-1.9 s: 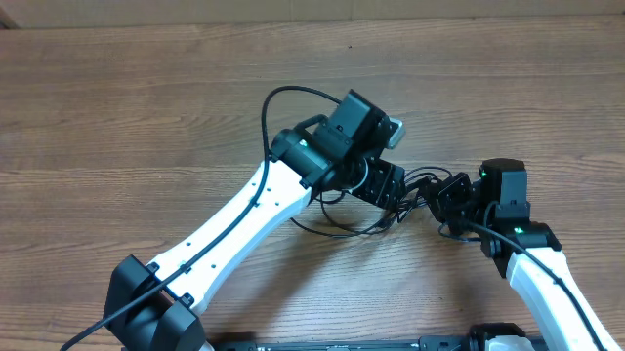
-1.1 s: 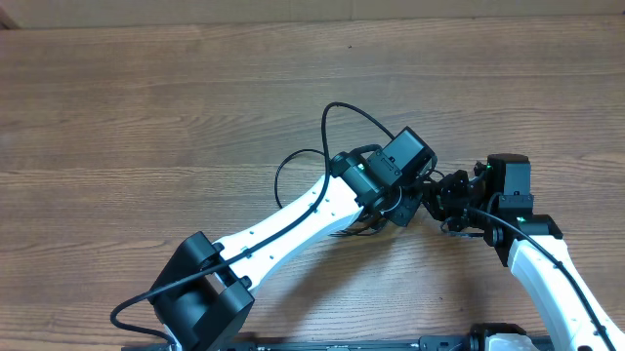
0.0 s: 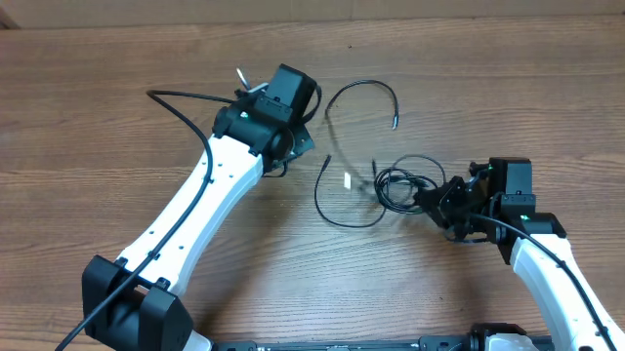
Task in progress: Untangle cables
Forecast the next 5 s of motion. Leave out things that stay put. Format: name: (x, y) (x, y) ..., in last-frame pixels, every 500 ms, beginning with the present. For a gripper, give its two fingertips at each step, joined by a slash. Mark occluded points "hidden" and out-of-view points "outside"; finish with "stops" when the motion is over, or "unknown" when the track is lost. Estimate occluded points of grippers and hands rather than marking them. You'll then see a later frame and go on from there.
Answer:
short thick black cable: (373, 144) (363, 149) (356, 151) (356, 149) (354, 153) (347, 163) (342, 168) (342, 164) stops
long coiled black USB cable: (387, 191) (380, 180) (377, 171) (379, 165) (383, 162) (390, 165) (396, 172) stops
robot's left gripper: (279, 148)/(287, 143) (287, 147)/(327, 132) (298, 146)/(341, 124) (275, 152)/(312, 121) (362, 172)/(392, 137) (394, 161)/(424, 133) (297, 111)/(317, 82) (309, 106)/(335, 96) (334, 136)/(360, 101) (379, 183)/(403, 134) (390, 177)/(399, 125)
robot's right gripper: (417, 194)/(417, 194) (405, 156)/(405, 156) (399, 148)/(399, 148) (403, 135)/(403, 135) (405, 130)/(405, 130) (406, 129)/(406, 129) (406, 133)/(406, 135) (414, 126)/(414, 126) (415, 129)/(415, 129) stops

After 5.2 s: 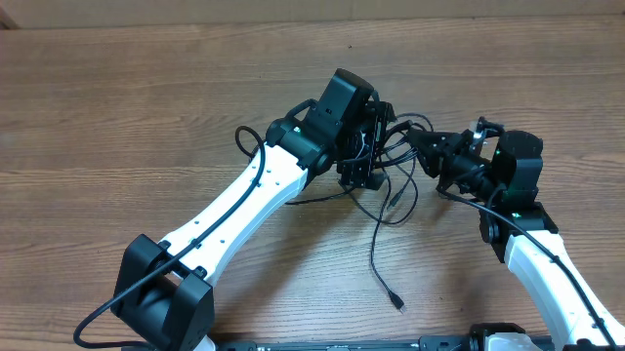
short thick black cable: (342, 162) (337, 151) (329, 116) (334, 112) (331, 104) (328, 95) (316, 104) (308, 117) (324, 130) (328, 137) (333, 144)
long coiled black USB cable: (394, 174) (393, 164) (364, 139) (360, 133) (360, 118) (359, 104) (348, 107) (340, 115) (355, 129) (351, 143) (347, 157)
robot's left gripper: (386, 171)/(393, 123) (392, 124)/(392, 123) (348, 91)/(348, 91) (348, 97)/(348, 97) (350, 102)/(350, 101) (328, 91)/(328, 90) (313, 75)/(313, 75) (318, 96)/(318, 96) (345, 113)/(346, 113) (350, 123)/(350, 123) (355, 128)/(355, 128)
robot's right gripper: (408, 135)/(408, 135) (404, 137)/(404, 138) (392, 154)/(400, 164) (356, 154)/(382, 141) (350, 125)/(388, 120) (423, 136)/(459, 161) (400, 147)/(428, 167) (377, 153)/(394, 156) (382, 146)/(385, 154) (385, 143)/(388, 148) (377, 146)/(381, 149)

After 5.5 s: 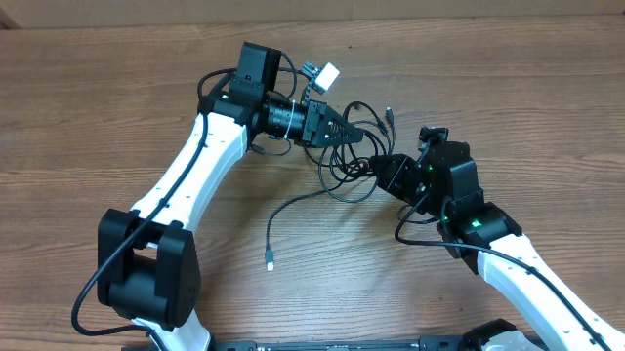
short thick black cable: (337, 151) (335, 148) (330, 141) (325, 139) (313, 145) (290, 154) (274, 154) (275, 154) (276, 153) (278, 152) (301, 132)
long coiled black USB cable: (344, 172) (349, 190) (349, 189) (341, 180) (329, 168) (315, 146) (308, 141) (308, 141) (308, 142) (308, 142) (314, 145)
robot's left gripper: (360, 135)/(360, 135) (307, 118)/(312, 114) (320, 141)/(334, 133) (331, 152)/(349, 151) (320, 144)/(322, 143) (272, 131)/(286, 128) (247, 134)/(267, 126) (278, 110)/(314, 119) (304, 124)/(326, 136) (310, 113)/(310, 113) (341, 79)/(341, 79)
robot's right gripper: (376, 164)/(377, 164) (408, 206)/(408, 206) (381, 161)/(381, 161) (356, 154)/(356, 154) (349, 150)/(349, 150) (362, 165)/(362, 165) (416, 156)/(418, 157) (417, 166)/(424, 171) (417, 166)/(425, 171) (403, 171)/(417, 180) (344, 163)/(368, 175)

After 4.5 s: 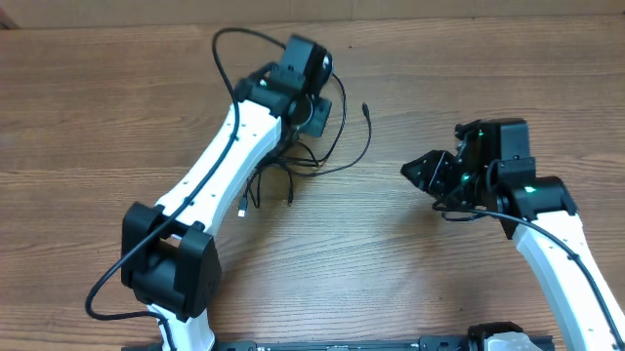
short thick black cable: (278, 152) (301, 132) (313, 124) (301, 112) (252, 112) (242, 114) (242, 115) (241, 115) (242, 114) stops
long coiled black USB cable: (308, 142) (314, 145) (318, 153) (315, 156) (293, 156) stops
robot's left gripper: (310, 113)/(310, 113) (341, 79)/(341, 79) (356, 63)/(356, 63) (242, 24)/(242, 24) (208, 24)/(208, 24) (219, 30)/(219, 30) (222, 34)/(222, 34) (223, 34)/(223, 34) (227, 36)/(228, 36) stops
robot's right gripper: (403, 171)/(417, 180) (344, 163)/(368, 175) (330, 158)/(357, 177) (408, 176)/(408, 176) (429, 156)/(448, 177) (318, 154)/(343, 169) (292, 163)/(306, 186) (277, 177)/(288, 191) (268, 183)/(284, 193) (264, 188)/(283, 194) (257, 186)/(278, 190)

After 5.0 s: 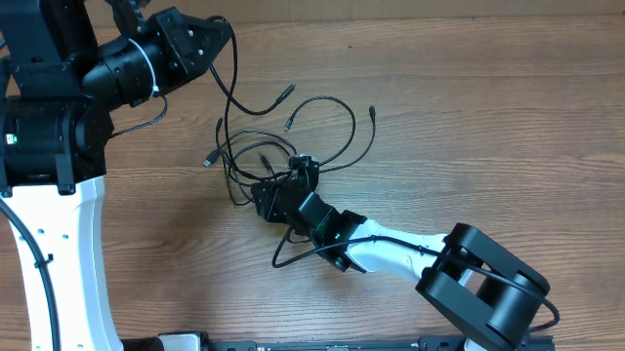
short thick black cable: (246, 113) (255, 110) (235, 103) (166, 110) (96, 164) (84, 200) (99, 168) (112, 183) (95, 211) (83, 218) (83, 215)
long coiled black USB cable: (288, 158) (305, 149) (368, 133) (443, 137) (469, 154) (474, 155) stops
robot's left gripper: (228, 32)/(228, 32) (229, 33)/(229, 33) (144, 30)/(144, 30) (61, 58)/(61, 58) outside (8, 73)/(8, 73) (140, 48)/(141, 48) (167, 138)/(167, 138) (126, 209)/(127, 208) (107, 244)/(108, 244) (106, 241)/(130, 203)
robot's right gripper: (257, 186)/(278, 190) (289, 192)/(289, 192) (446, 161)/(446, 161) (539, 178)/(540, 178) (572, 200)/(572, 200) (550, 184)/(568, 210) (550, 135)/(580, 174) (533, 114)/(570, 150) (516, 118)/(555, 151) (491, 115)/(531, 145) (485, 122)/(527, 151)

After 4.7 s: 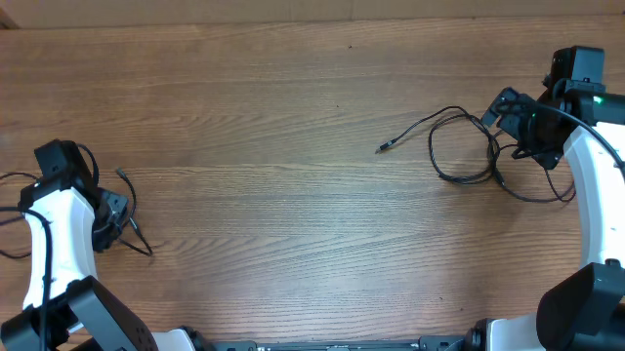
short thick black cable: (83, 214) (83, 216) (83, 219) (83, 214) (99, 223) (104, 226) (105, 226) (102, 217) (94, 165) (89, 126) (89, 112)
robot's left gripper: (106, 238)/(115, 221) (110, 240)/(134, 199) (117, 244)/(132, 202) (111, 237)/(130, 196) (86, 229)/(115, 187) (60, 267)/(75, 225) (69, 257)/(81, 223) (77, 229)/(78, 226) (67, 162)/(67, 162) (54, 73)/(60, 65) (1, 97)/(32, 58)
robot's right gripper: (487, 118)/(528, 147) (485, 125)/(527, 153) (484, 129)/(527, 156) (483, 129)/(527, 155) (481, 136)/(524, 162) (481, 136)/(525, 161) (481, 136)/(525, 161) (480, 137)/(524, 163) (479, 145)/(524, 171) (470, 150)/(513, 176) (463, 150)/(504, 178)

